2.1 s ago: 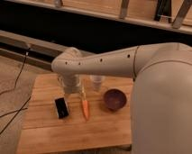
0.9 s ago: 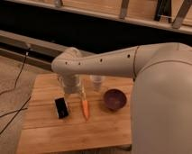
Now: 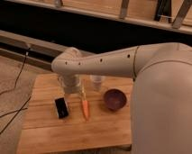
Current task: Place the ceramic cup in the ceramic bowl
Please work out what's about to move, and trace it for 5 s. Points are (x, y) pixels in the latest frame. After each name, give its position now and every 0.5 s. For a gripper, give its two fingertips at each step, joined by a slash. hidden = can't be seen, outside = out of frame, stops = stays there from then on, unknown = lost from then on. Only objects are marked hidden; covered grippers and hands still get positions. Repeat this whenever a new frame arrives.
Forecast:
robot's right gripper: (67, 101)/(86, 99) (67, 101)/(86, 99) (67, 101)/(86, 99) (71, 98)/(90, 96) (77, 91)/(95, 90) (85, 85)/(102, 84) (91, 80)/(107, 80) (95, 78)/(111, 78) (96, 78)/(111, 79) (96, 81)/(111, 81) (97, 83)/(110, 83)

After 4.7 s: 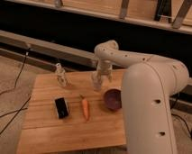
white cup: (97, 81) (97, 81) (96, 82) (94, 82) (94, 83) (96, 88) (101, 93) (105, 92) (109, 92) (113, 96) (112, 99)
robot's right gripper: (96, 82)/(111, 82) (99, 83)/(107, 84) (102, 82)/(103, 82) (100, 80)/(101, 80) (100, 82)/(102, 82) (105, 88)/(106, 89) (111, 93)/(112, 93) (115, 92)/(116, 93) (118, 92)/(119, 93) (121, 99)/(122, 100) (117, 101)/(123, 103)

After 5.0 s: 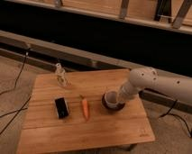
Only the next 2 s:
white cup: (112, 99) (112, 100) (114, 100) (115, 99) (116, 99)
robot's right gripper: (117, 101)/(123, 103) (112, 98)/(129, 103) (110, 96)/(128, 101) (109, 94)/(128, 100) (104, 91)/(123, 94)

